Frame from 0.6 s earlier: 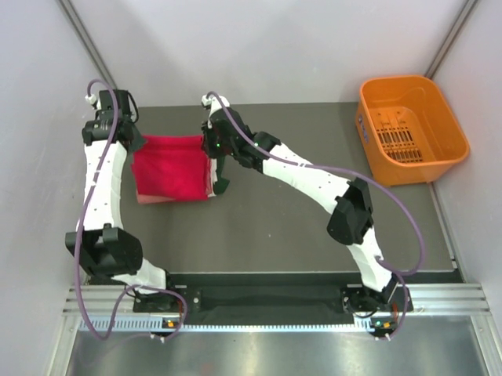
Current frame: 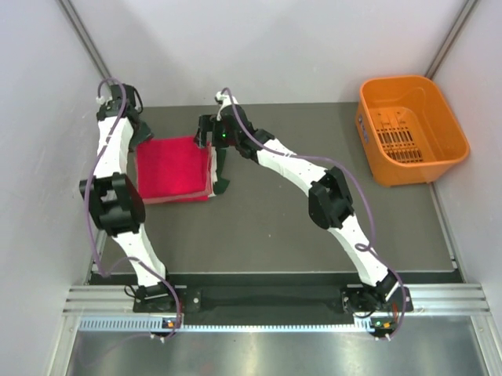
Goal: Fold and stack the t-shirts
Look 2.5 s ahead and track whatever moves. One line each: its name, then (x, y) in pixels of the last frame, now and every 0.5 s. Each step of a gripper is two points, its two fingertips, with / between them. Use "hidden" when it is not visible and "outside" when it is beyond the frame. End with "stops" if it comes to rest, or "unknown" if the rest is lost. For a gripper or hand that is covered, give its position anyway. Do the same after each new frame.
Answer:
robot's left gripper: (132, 151)/(145, 142) (130, 127)/(153, 110) (210, 173)/(234, 168) (216, 201)/(238, 201) stops
robot's right gripper: (194, 140)/(215, 138) (229, 134)/(254, 130) (305, 158)/(333, 155) (323, 200)/(351, 199) stops

